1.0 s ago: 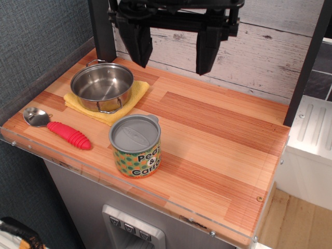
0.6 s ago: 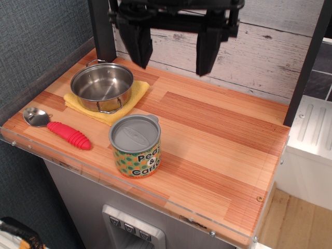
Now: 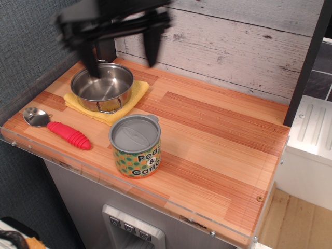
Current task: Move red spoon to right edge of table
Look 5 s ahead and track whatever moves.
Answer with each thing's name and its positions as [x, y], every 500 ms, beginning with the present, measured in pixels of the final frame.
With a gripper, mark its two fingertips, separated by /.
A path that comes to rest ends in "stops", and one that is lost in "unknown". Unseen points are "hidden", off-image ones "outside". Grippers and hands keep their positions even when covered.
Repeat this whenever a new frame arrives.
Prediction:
spoon with red handle: [57, 129] [57, 129] [57, 129] [57, 129] [57, 129] [57, 129] [57, 128] [56, 120] [57, 92] [107, 78] [182, 84]
black robot gripper: [98, 78]/[152, 66] [59, 112]/[100, 89] [37, 126]/[71, 100] [44, 130]/[72, 105] [51, 136]/[73, 111] [55, 143]/[76, 120] [57, 143]/[75, 125] [56, 134]/[69, 122] [51, 106]/[69, 95] [97, 91]/[121, 87] [170, 93]/[193, 96]

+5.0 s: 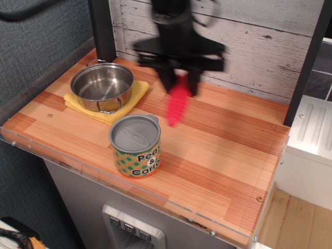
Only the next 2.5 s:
spoon with red handle: [182, 84] [226, 106] [250, 133] [252, 150] [252, 153] [252, 155]
black robot gripper: [170, 93]/[193, 96] [213, 115]/[236, 119] [237, 142]/[261, 146] [238, 155]/[263, 161] [231, 145]/[265, 151] [224, 135]/[266, 141]

